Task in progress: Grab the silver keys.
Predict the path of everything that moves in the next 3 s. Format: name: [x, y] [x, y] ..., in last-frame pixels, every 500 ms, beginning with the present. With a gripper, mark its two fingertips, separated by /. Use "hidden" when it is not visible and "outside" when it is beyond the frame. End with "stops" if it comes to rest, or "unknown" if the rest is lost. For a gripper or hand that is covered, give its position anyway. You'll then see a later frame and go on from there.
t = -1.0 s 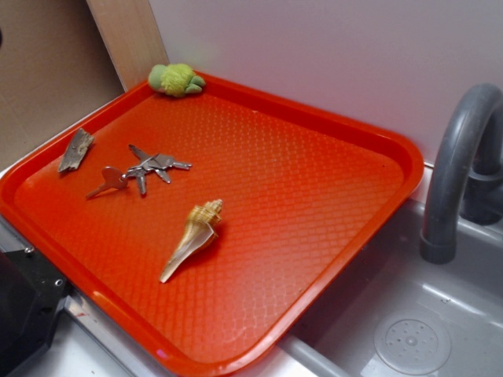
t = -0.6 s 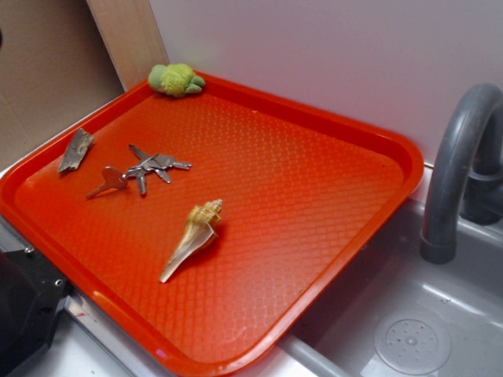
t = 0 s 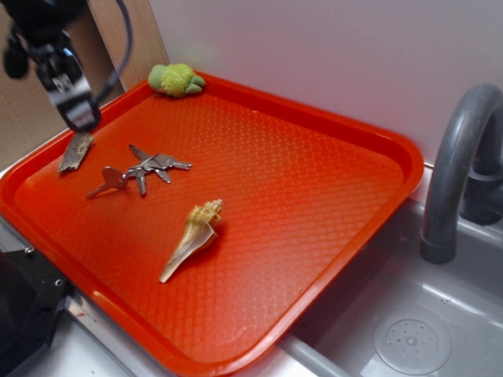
silver keys on a ring: [143, 170] [143, 170] [143, 170] [143, 170] [141, 168] [129, 165] [121, 122]
robot's right gripper: [75, 78]/[92, 114] [121, 127]/[135, 163] [138, 144]/[159, 181] [141, 150]/[165, 175] [151, 160]/[161, 169] [135, 135]/[146, 139] [98, 17]/[111, 16]

